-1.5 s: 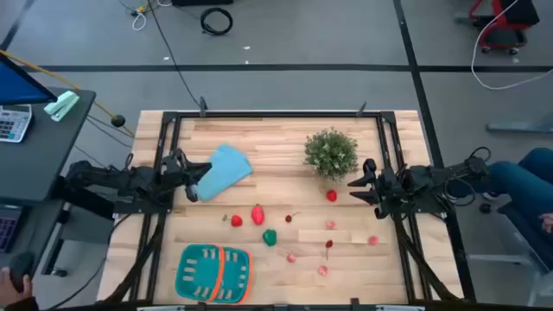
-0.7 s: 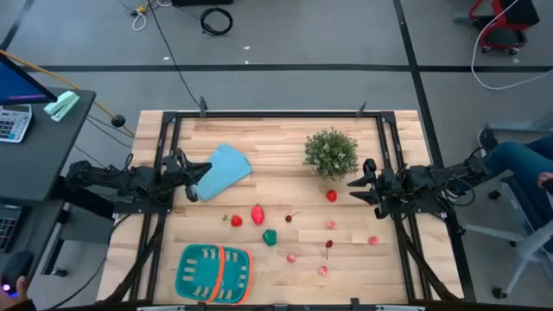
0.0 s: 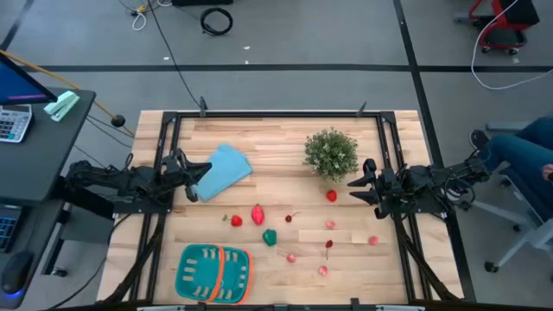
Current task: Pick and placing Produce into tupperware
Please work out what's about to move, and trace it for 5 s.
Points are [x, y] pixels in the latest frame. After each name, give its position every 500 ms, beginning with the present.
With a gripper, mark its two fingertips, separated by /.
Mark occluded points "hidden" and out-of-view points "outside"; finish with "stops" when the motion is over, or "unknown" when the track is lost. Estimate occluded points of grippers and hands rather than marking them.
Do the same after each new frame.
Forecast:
robot's left gripper: [211, 164]/[212, 166] [212, 164]/[212, 166] [212, 164]/[212, 166] [211, 164]/[212, 166] [211, 164]/[212, 165] [204, 156]/[205, 158] [201, 151]/[203, 157] [194, 144]/[199, 155] [192, 142]/[196, 153] [174, 123]/[178, 133] [192, 123]/[198, 134]
robot's right gripper: [350, 193]/[348, 185] [350, 193]/[348, 185] [350, 193]/[348, 185] [350, 193]/[348, 185] [350, 193]/[348, 185] [350, 193]/[348, 185] [350, 190]/[348, 182] [350, 176]/[350, 167] [347, 169]/[349, 155] [318, 175]/[322, 162] [311, 184]/[317, 175]

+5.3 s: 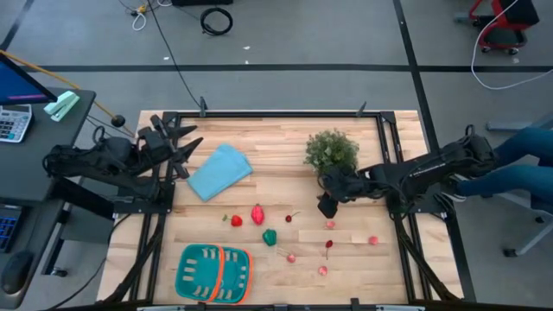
red strawberry: hidden hidden [331, 195] [331, 195] [331, 195] hidden hidden hidden hidden hidden [292, 209]
small potted plant: [332, 156] [340, 161] [332, 148] [338, 149] stops
robot's right gripper: [317, 199]/[323, 191] [321, 205]/[325, 197] [323, 174]/[329, 167] [327, 183]/[333, 176] [334, 219]/[339, 213] [328, 206]/[334, 199] [324, 190]/[331, 183] [323, 187]/[329, 180] [323, 186]/[329, 179] [323, 184]/[323, 184] [277, 202]/[277, 202]

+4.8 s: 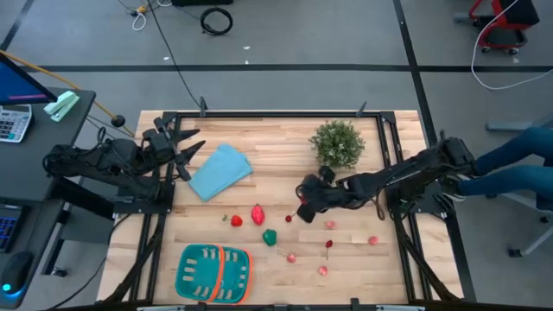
red strawberry: [305, 200] [272, 224] [240, 248] [228, 262] [230, 270] [233, 277] stops
robot's left gripper: [201, 130]/[207, 141] [201, 130]/[207, 141] [201, 130]/[206, 140] [199, 124]/[205, 134] [200, 126]/[206, 136] [200, 126]/[206, 137] [200, 128]/[207, 139] [201, 130]/[207, 141] [203, 135]/[209, 146] [226, 173]/[224, 184] [246, 192]/[241, 203]
robot's right gripper: [296, 191]/[296, 191] [256, 220]/[256, 220] [225, 262]/[225, 262] [222, 264]/[222, 264] [225, 268]/[223, 265] [230, 253]/[228, 242] [254, 226]/[257, 215] [250, 217]/[260, 205] [252, 218]/[262, 206] [263, 217]/[272, 203] [283, 224]/[293, 208]

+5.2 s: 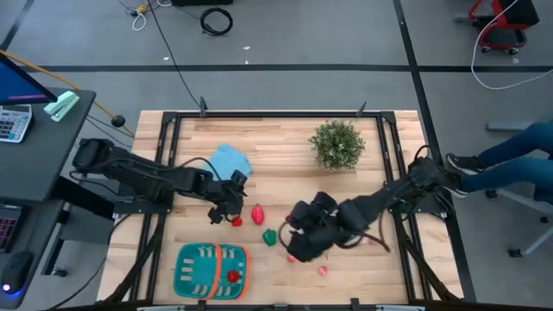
robot's left gripper: [247, 196]/[241, 207] [250, 201]/[242, 210] [259, 197]/[249, 203] [259, 211]/[248, 213] [265, 215]/[254, 216] [267, 214]/[256, 210] [268, 216]/[258, 212] [275, 191]/[265, 193] [265, 213]/[258, 228] [264, 210]/[263, 226] [265, 202]/[264, 217]
robot's right gripper: [291, 232]/[301, 216] [297, 243]/[307, 226] [297, 243]/[307, 226] [297, 239]/[307, 222] [296, 237]/[307, 220] [296, 237]/[306, 220] [296, 238]/[306, 220] [297, 238]/[307, 221] [301, 245]/[309, 226] stops

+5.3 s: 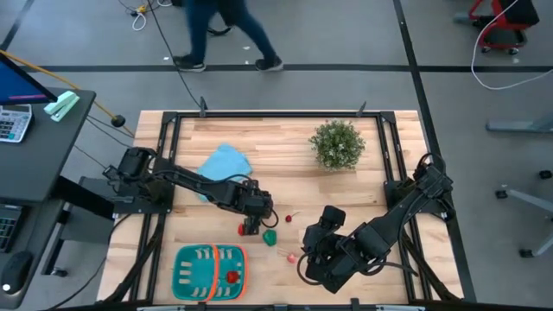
pink-red oval fruit: hidden hidden hidden hidden [223, 266] hidden [193, 270] [196, 274] stops
robot's left gripper: [261, 202]/[261, 217] [264, 199]/[265, 214] [258, 198]/[260, 210] [238, 231]/[240, 243] [225, 261]/[226, 275] [229, 260]/[229, 278] [240, 254]/[243, 269] [252, 231]/[256, 245] [255, 232]/[255, 248] [258, 231]/[260, 247] [259, 226]/[261, 242]
robot's right gripper: [302, 247]/[308, 227] [300, 248]/[307, 228] [301, 248]/[307, 228] [302, 248]/[308, 228] [302, 248]/[308, 228] [302, 248]/[308, 228] [301, 253]/[307, 233] [278, 249]/[286, 234] [273, 242]/[281, 230] [272, 248]/[281, 236] [270, 243]/[280, 232]

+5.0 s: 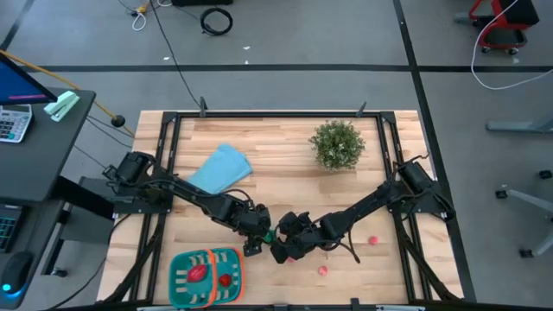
green bell pepper: [270, 237] [268, 237] [268, 236] [266, 235] [252, 241] [236, 257] [224, 270] stops
robot's left gripper: [259, 226]/[261, 242] [250, 213]/[253, 229] [247, 200]/[249, 216] [243, 191]/[243, 208] [237, 182]/[234, 199] [239, 179]/[236, 196] [239, 179]/[236, 196] [238, 181]/[235, 198] [241, 203]/[246, 218] [245, 216]/[251, 230] [247, 216]/[254, 229]
robot's right gripper: [270, 243]/[280, 232] [263, 243]/[272, 233] [262, 240]/[270, 232] [257, 241]/[264, 233] [241, 244]/[245, 233] [225, 262]/[228, 247] [222, 280]/[222, 264] [223, 278]/[223, 256] [280, 277]/[283, 258] [305, 276]/[309, 259] [303, 273]/[307, 256]

